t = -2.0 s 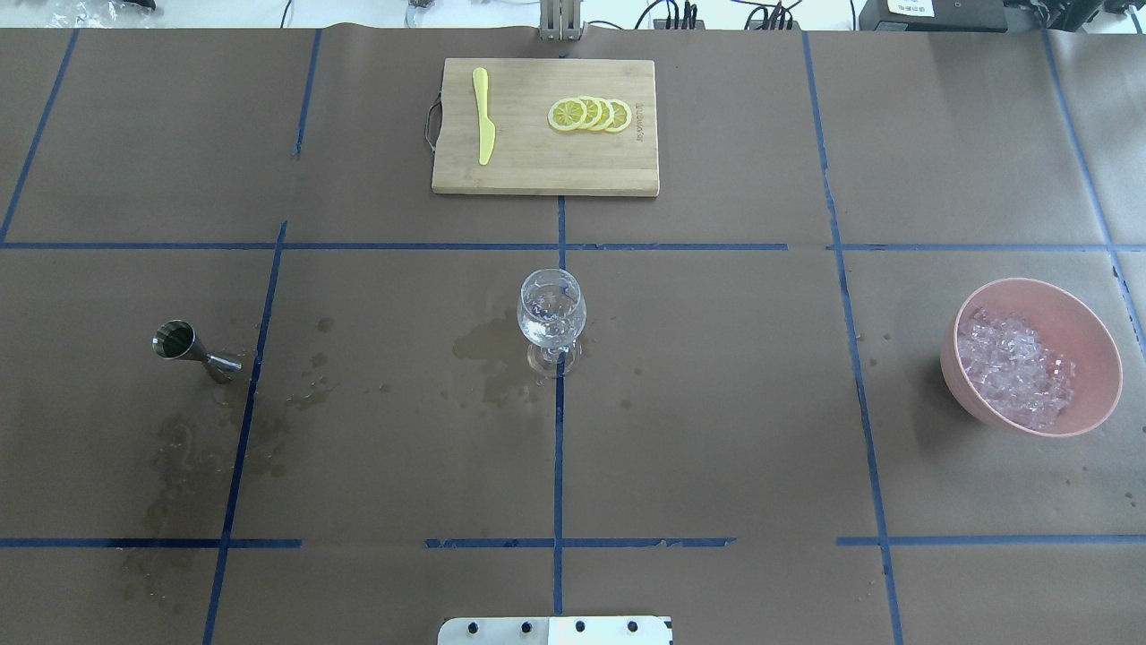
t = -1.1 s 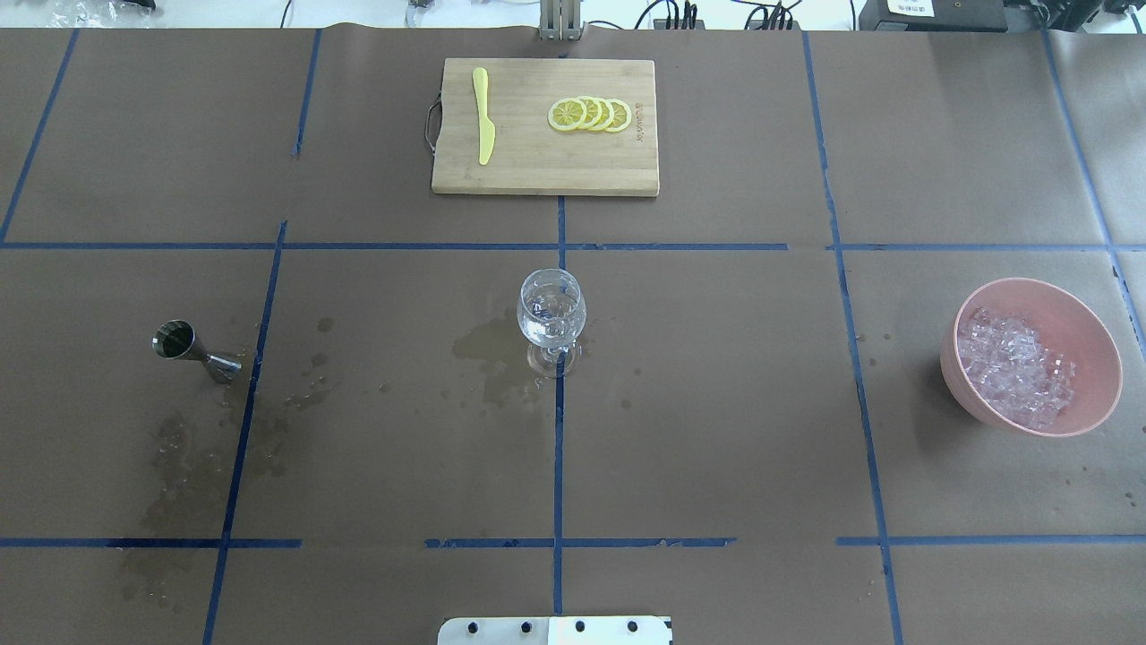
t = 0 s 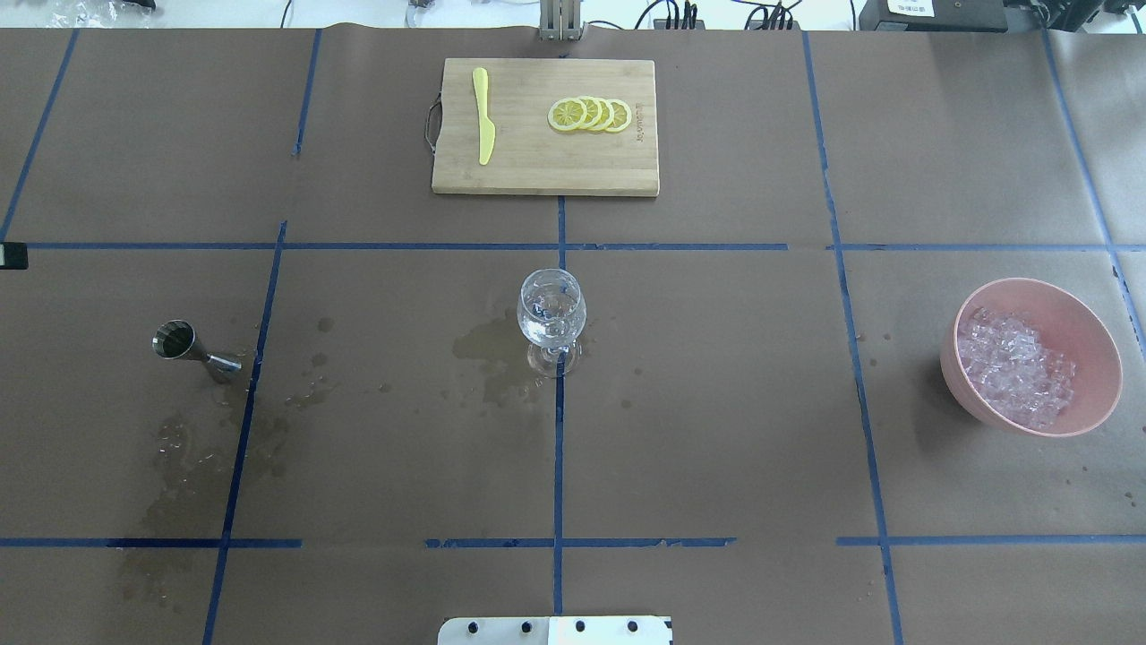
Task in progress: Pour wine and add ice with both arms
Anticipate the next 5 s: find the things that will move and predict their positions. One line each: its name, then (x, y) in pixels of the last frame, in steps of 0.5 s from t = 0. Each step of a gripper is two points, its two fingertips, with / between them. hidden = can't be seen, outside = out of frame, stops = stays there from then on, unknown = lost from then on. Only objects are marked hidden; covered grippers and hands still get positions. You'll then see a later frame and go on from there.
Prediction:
robot's left gripper: outside/(19, 255) outside/(39, 305) (59, 379)/(143, 369) (98, 411)/(177, 397) (114, 403)/(189, 388) (127, 385)/(200, 372) (148, 372)/(220, 361) (169, 363)/(239, 353) (170, 350)/(234, 341) (175, 347)/(230, 340) (192, 343)/(221, 340)
robot's right gripper: outside outside outside (1120, 211)/outside (1099, 249)/outside (1080, 308)/outside (1065, 317)/(1141, 313) stops

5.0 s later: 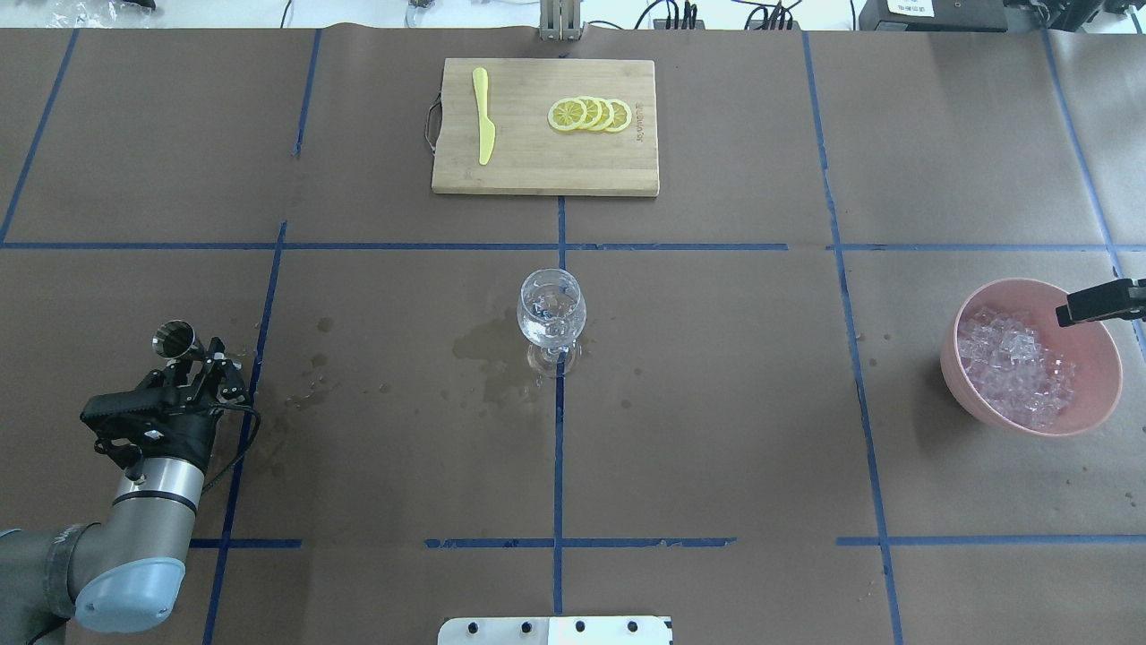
steel jigger: (195, 351) (195, 348) (192, 329) (192, 279) (218, 222) (254, 189) (317, 192) (397, 221) (450, 243) (470, 259) (490, 276)
robot's left gripper: (192, 343)/(220, 340) (195, 343)/(216, 340) (199, 323)/(215, 320) (195, 273)/(212, 270) (222, 211)/(241, 209) (258, 179)/(278, 178) (323, 184)/(343, 185) (407, 220)/(426, 224) (444, 237)/(464, 243) (460, 255)/(479, 265) (479, 258)/(495, 269)
robot's right gripper: (1061, 318)/(1138, 312) (1061, 318)/(1138, 312) (1062, 317)/(1138, 312) (1061, 316)/(1137, 310) (1068, 327)/(1141, 322) (1054, 339)/(1126, 332) (1037, 342)/(1107, 334) stops

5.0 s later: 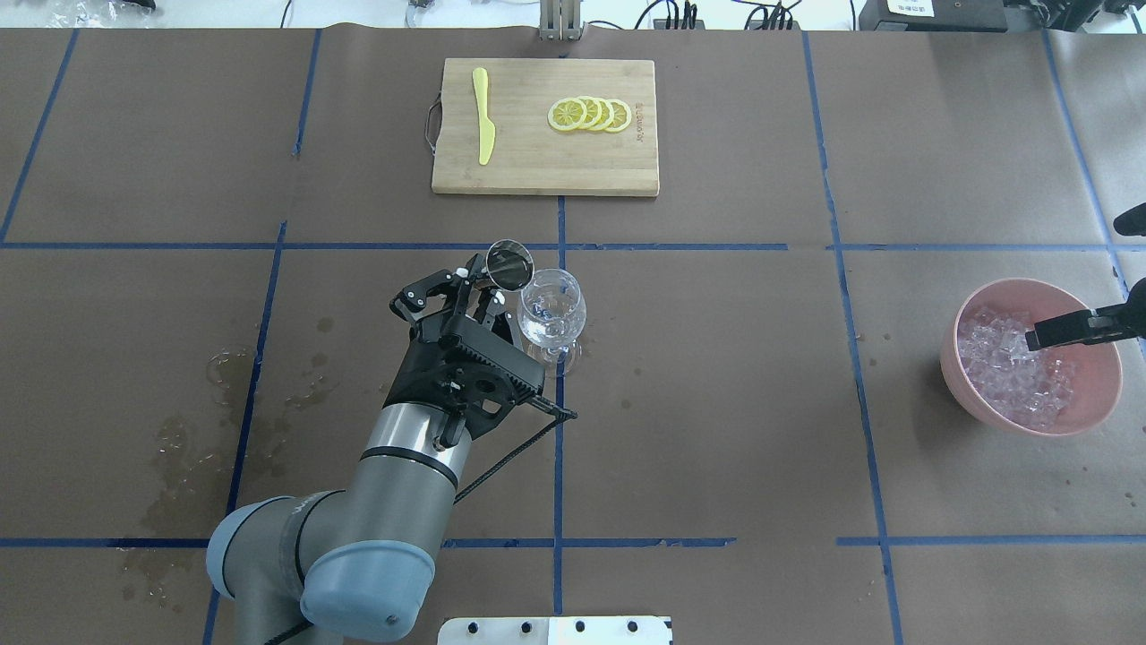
steel jigger: (491, 276) (486, 273) (481, 271) (478, 270) (476, 266) (475, 264) (474, 261) (464, 255) (454, 250) (426, 245) (386, 242)
robot's left gripper: (479, 258)/(495, 269) (475, 252)/(488, 265) (471, 249)/(482, 262) (473, 246)/(481, 259) (469, 240)/(476, 253) (471, 238)/(475, 251) (473, 236)/(476, 250) (472, 231)/(476, 245) (460, 223)/(466, 236) (417, 214)/(425, 228) (379, 215)/(389, 229)
robot's right gripper: (1030, 341)/(1099, 333) (1024, 336)/(1093, 330) (1022, 334)/(1091, 328) (1021, 334)/(1090, 327) (1019, 334)/(1088, 327) (1016, 332)/(1084, 325) (1016, 332)/(1084, 325) (1015, 332)/(1083, 324) (1014, 331)/(1082, 323) (1004, 339)/(1073, 332) (992, 337)/(1057, 328)

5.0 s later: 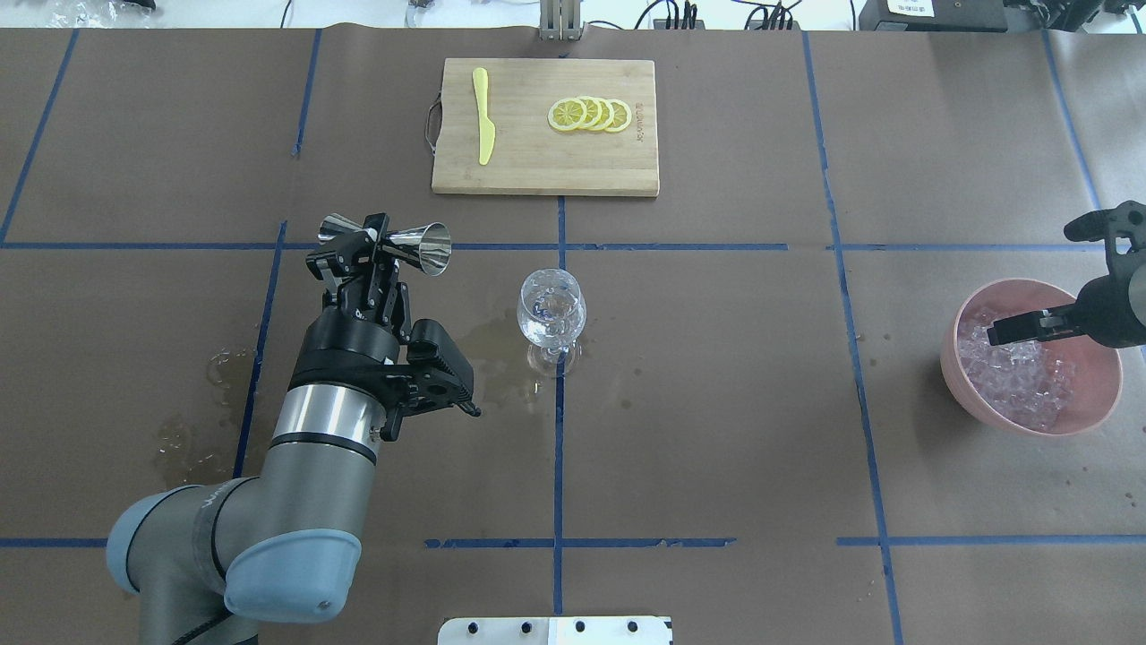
steel jigger: (385, 242) (367, 243) (334, 250) (296, 256) (263, 259) (243, 261) (209, 273) (184, 290) (173, 305) (175, 315) (179, 326)
clear ice cube: (1014, 351) (1014, 351) (1014, 351) (1014, 351) (1014, 351) (1014, 349) (1019, 329) (1021, 308) (1016, 300) (1012, 293) (1008, 287)
robot's left gripper: (378, 215)/(388, 229) (356, 218)/(366, 232) (339, 225)/(350, 239) (293, 233)/(305, 246) (246, 237)/(259, 250) (234, 237)/(248, 250) (200, 249)/(218, 261) (183, 275)/(202, 282) (181, 293)/(200, 296) (191, 305)/(208, 306) (191, 316)/(208, 316)
robot's right gripper: (991, 337)/(1057, 328) (992, 341)/(1056, 333) (993, 350)/(1056, 343) (995, 351)/(1050, 345) (999, 354)/(1035, 350) (1008, 353)/(1023, 351) (1012, 336)/(1028, 334) (1014, 318)/(1030, 316) (1007, 312)/(1023, 309) (1001, 304)/(1017, 302) (996, 298)/(1011, 296)

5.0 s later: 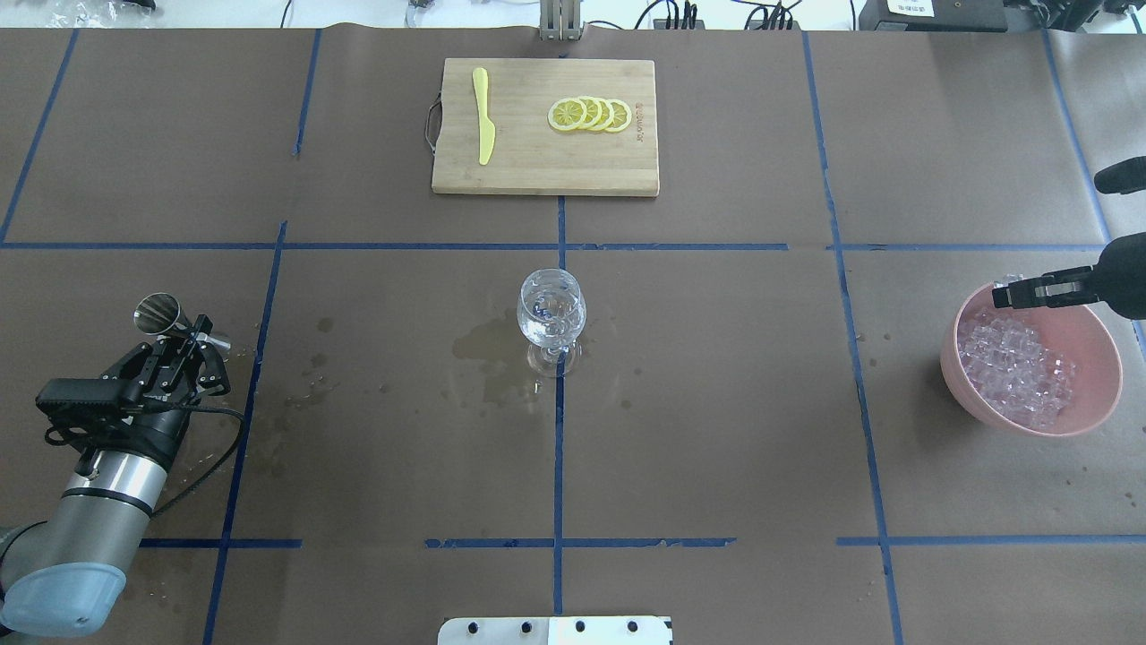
steel jigger: (179, 326) (196, 332) (207, 336) (208, 340) stops
clear ice cube: (1008, 287) (998, 277) (981, 262) (968, 252) (961, 251) (957, 251) (940, 244) (904, 234) (853, 225) (714, 219) (618, 258)
robot's left gripper: (191, 316)/(208, 317) (209, 323)/(225, 323) (215, 327)/(231, 327) (215, 330)/(231, 330) (214, 332)/(230, 332) (207, 335)/(241, 336) (184, 346)/(253, 348) (181, 369)/(249, 376) (188, 408)/(253, 418) (145, 438)/(211, 450) (107, 438)/(173, 453)
robot's right gripper: (995, 298)/(1011, 296) (987, 289)/(1002, 286) (964, 270)/(980, 269) (954, 263)/(970, 262) (947, 263)/(963, 262) (945, 264)/(960, 262) (929, 258)/(944, 256) (894, 253)/(909, 252) (846, 233)/(862, 233) (710, 226)/(727, 228) (614, 266)/(633, 268)

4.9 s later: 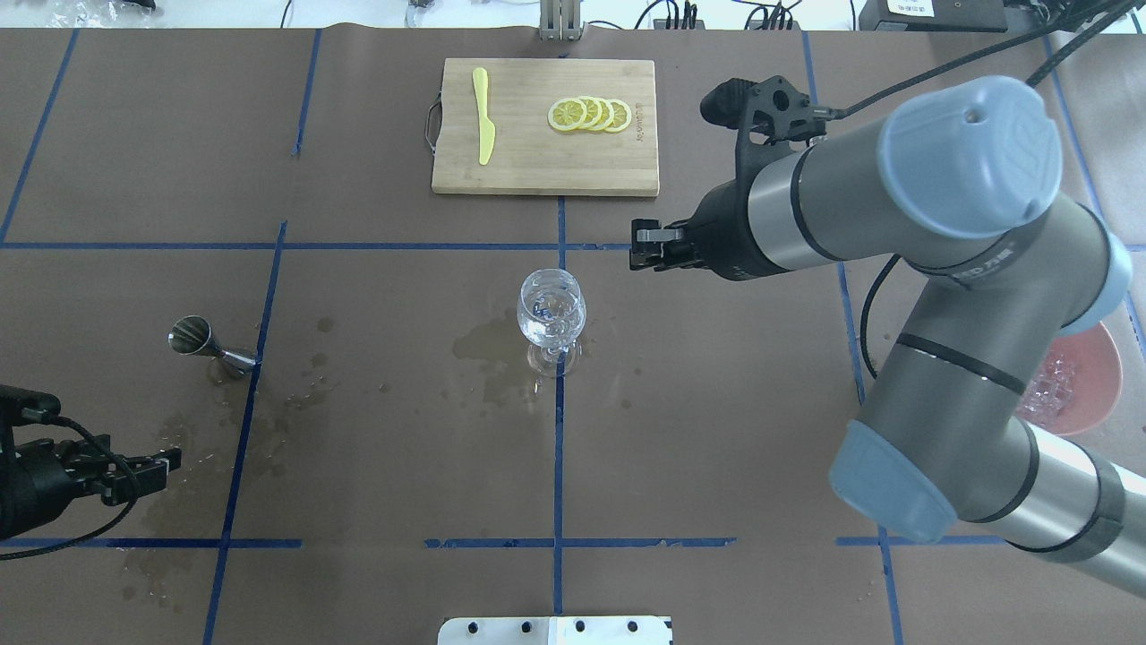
clear ice cube: (639, 253) (553, 274) (546, 290) (546, 306) (546, 319) stops
robot's left gripper: (114, 442)/(180, 456) (91, 426)/(156, 442) (77, 415)/(141, 430) (61, 404)/(125, 420) (33, 393)/(95, 413) outside/(42, 359) outside outside outside outside outside
robot's right gripper: (634, 259)/(652, 260) (559, 276)/(578, 277) (542, 299)/(561, 300) (536, 302)/(566, 303) (517, 298)/(596, 301) (558, 274)/(640, 278) (665, 225)/(746, 221) (852, 186)/(930, 167) (1033, 200)/(1113, 174) outside outside

